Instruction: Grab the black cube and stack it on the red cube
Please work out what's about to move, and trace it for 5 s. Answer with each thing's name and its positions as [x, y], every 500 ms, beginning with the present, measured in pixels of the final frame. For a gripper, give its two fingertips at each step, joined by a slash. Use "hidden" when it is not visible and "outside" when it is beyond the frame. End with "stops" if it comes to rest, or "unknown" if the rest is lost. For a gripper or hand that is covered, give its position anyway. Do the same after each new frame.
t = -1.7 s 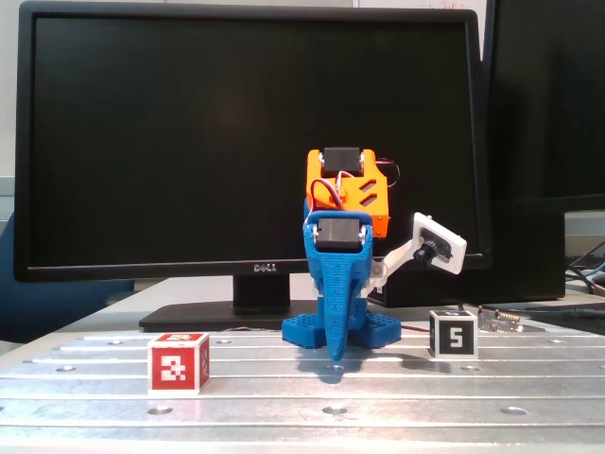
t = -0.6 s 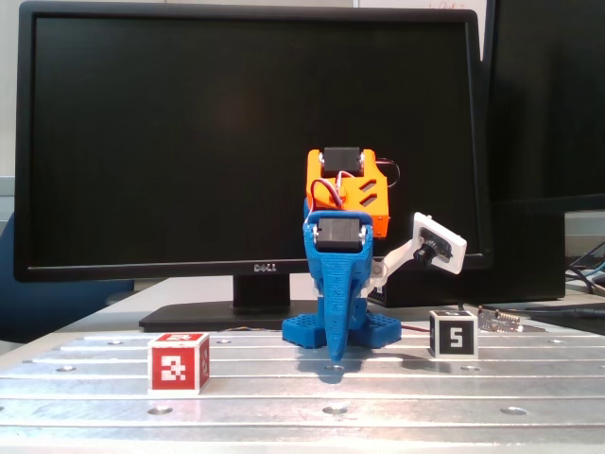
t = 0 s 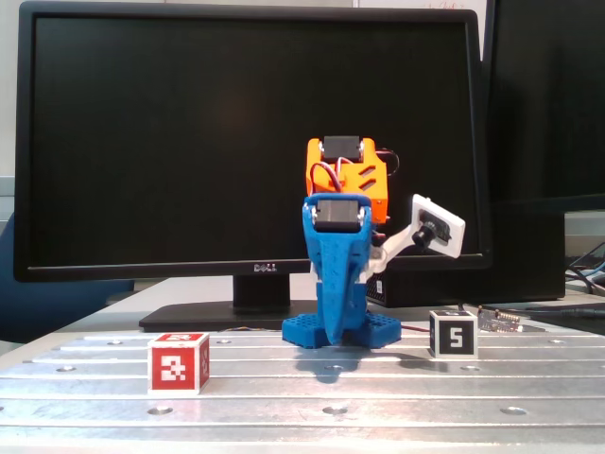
blue robot gripper: [334, 342]/[335, 340] [344, 307]/[345, 307] [366, 280]/[366, 281] [417, 278]/[417, 278] [440, 275]/[441, 274] [448, 268]/[449, 267] [453, 268]/[453, 267] [455, 280]/[453, 278] [454, 290]/[446, 285] [454, 299]/[441, 293] [459, 309]/[444, 303]

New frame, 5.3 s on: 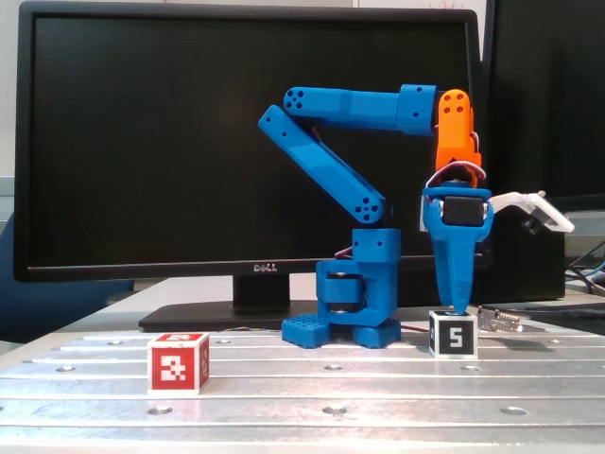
black cube: [454, 335] [454, 335] [454, 335] [454, 335] [454, 335] [453, 334] [451, 333] [452, 327] [456, 296] [460, 265] [426, 250]
blue robot gripper: [460, 313]/[445, 305] [461, 323]/[445, 314] [458, 335]/[442, 325] [454, 347]/[440, 336] [453, 349]/[439, 338] [451, 351]/[439, 340] [449, 350]/[439, 340] [450, 344]/[439, 334] [452, 312]/[442, 303] [455, 280]/[445, 273] [415, 267]/[422, 262]

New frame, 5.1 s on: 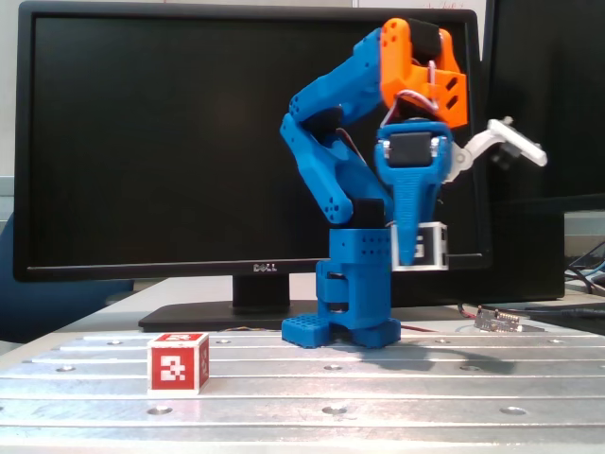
black cube: [419, 247] [362, 245] [287, 250] [256, 274] [213, 278] [189, 288] [169, 303] [180, 306] [179, 309] stops
blue robot gripper: [406, 264]/[417, 260] [330, 270]/[381, 263] [256, 266]/[303, 267] [224, 288]/[283, 288] [184, 291]/[244, 290] [160, 298]/[222, 300] [138, 307]/[203, 315] [150, 314]/[214, 320] [150, 318]/[213, 322] [149, 322]/[212, 324] [148, 323]/[212, 325]

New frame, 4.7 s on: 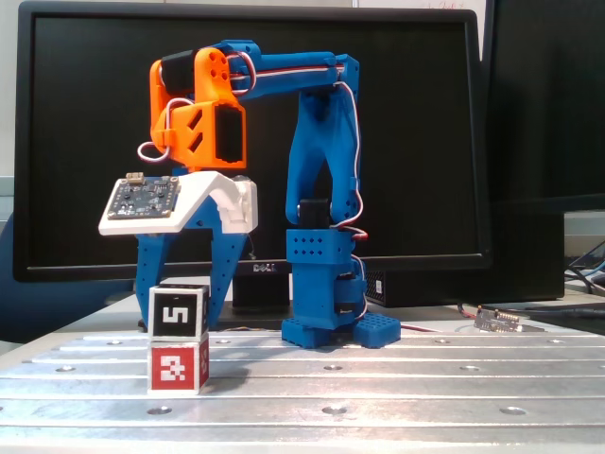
blue robot gripper: [148, 323]/[212, 325] [148, 323]/[212, 325] [120, 321]/[212, 325] [130, 285]/[218, 280] [165, 233]/[257, 243] [228, 191]/[306, 212] [372, 192]/[374, 213] [373, 222]/[373, 234] [369, 248]/[367, 252] [344, 256]/[345, 261] [320, 264]/[322, 270]

